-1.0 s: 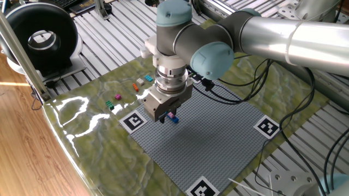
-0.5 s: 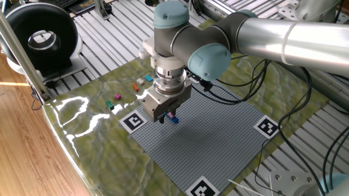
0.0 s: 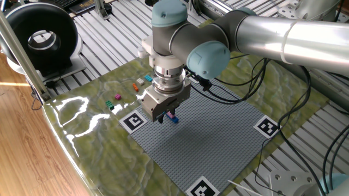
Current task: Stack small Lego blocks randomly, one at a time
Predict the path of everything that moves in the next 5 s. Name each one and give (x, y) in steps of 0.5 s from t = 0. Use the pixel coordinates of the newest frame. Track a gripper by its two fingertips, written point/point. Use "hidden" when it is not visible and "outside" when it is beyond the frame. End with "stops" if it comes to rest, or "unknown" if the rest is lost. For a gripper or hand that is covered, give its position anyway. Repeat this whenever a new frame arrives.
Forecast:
gripper: (162, 121)/(172, 114) (159, 120)/(170, 113) (158, 120)/(168, 113) (161, 118)/(166, 115) (160, 119)/(170, 112) (161, 119)/(171, 112) (161, 120)/(171, 113) (160, 121)/(170, 114) (161, 117)/(166, 114) (156, 108)/(167, 101) (151, 88)/(156, 85)

